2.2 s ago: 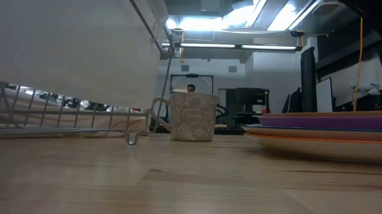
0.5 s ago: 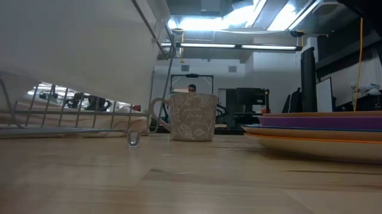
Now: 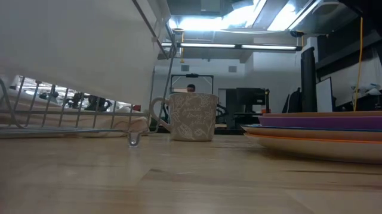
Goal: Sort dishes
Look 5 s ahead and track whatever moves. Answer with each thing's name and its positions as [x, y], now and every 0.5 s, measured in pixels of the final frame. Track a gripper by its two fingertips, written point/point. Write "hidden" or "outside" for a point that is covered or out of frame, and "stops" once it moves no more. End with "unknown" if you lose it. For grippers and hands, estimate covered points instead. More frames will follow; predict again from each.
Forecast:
brown plate: [340, 117] [340, 117] [340, 117] [340, 117] [340, 117] [340, 117] [340, 117] [340, 117] [340, 117] [338, 112] [336, 107]
black gripper: outside outside outside outside outside outside [333, 39]/[346, 33] [322, 84]/[331, 70] [325, 108]/[338, 94] [329, 111]/[339, 102] [333, 115]/[341, 110]

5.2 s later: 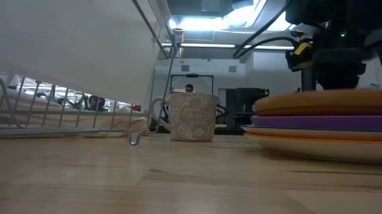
brown plate: [335, 105] [341, 99] [349, 64] [331, 39] [331, 32] [315, 0] [310, 0] hidden hidden hidden hidden
purple plate: [334, 122] [337, 122] [349, 107] [322, 59] [191, 173] stops
black gripper: [334, 116]/[341, 113] [339, 110]/[345, 114] [340, 86]/[346, 94] [334, 68]/[340, 77] [338, 60]/[345, 72] [324, 21]/[331, 32] [302, 0]/[308, 5] [286, 0]/[292, 0] outside outside outside

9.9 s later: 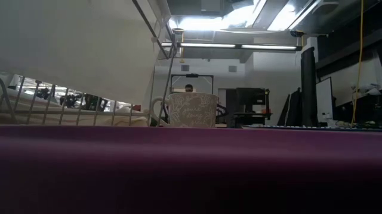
brown plate: hidden hidden hidden hidden hidden hidden [0, 30] [4, 53] [7, 64] [0, 39] [0, 37]

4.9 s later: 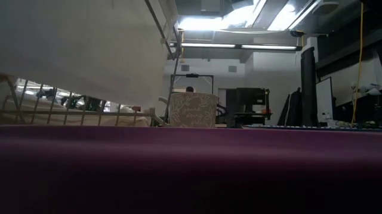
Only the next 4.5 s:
brown plate: [0, 33] [0, 52] [2, 63] [6, 69] [9, 74] [9, 74] [9, 74] [9, 74] [9, 74] hidden
purple plate: [191, 175] [191, 175] [191, 175] [191, 175] [191, 175] [191, 175] [191, 175] [191, 175] [191, 175] [193, 135]

